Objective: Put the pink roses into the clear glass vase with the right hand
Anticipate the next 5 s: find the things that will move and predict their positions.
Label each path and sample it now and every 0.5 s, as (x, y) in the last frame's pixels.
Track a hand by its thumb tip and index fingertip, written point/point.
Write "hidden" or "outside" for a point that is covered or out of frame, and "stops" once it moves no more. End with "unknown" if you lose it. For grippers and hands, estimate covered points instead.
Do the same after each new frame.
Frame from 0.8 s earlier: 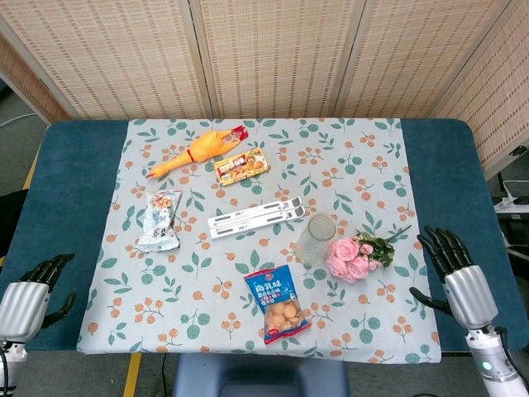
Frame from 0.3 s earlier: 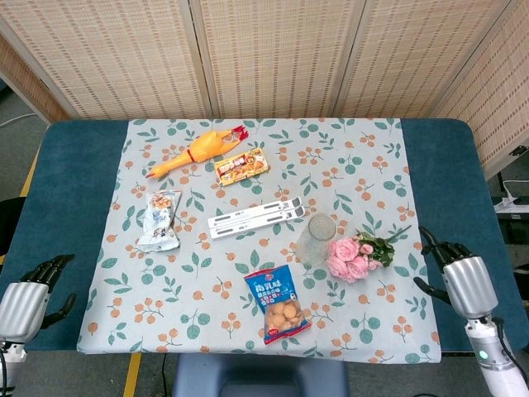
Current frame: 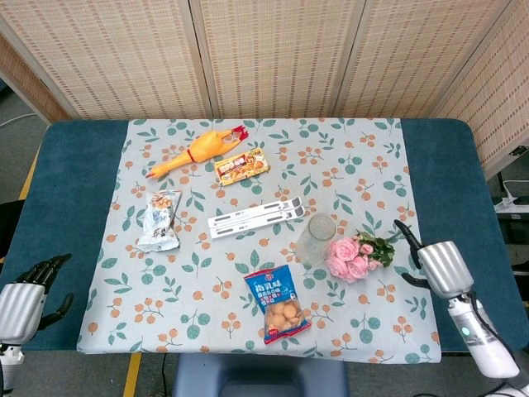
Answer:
pink rose bouquet: (360, 256) (360, 256) (364, 257) (367, 255) (370, 248) (366, 240) (343, 233) (328, 223) (329, 218) (326, 214) (332, 213)
right robot hand: (403, 275)/(395, 222) (374, 275)/(357, 231) (364, 274)/(348, 240) (369, 270)/(357, 242) (378, 266)/(370, 237) (382, 264)/(376, 230) (361, 259)/(353, 223) (345, 254)/(338, 217) (345, 247)/(338, 211) (341, 243)/(335, 207) (347, 240)/(342, 204)

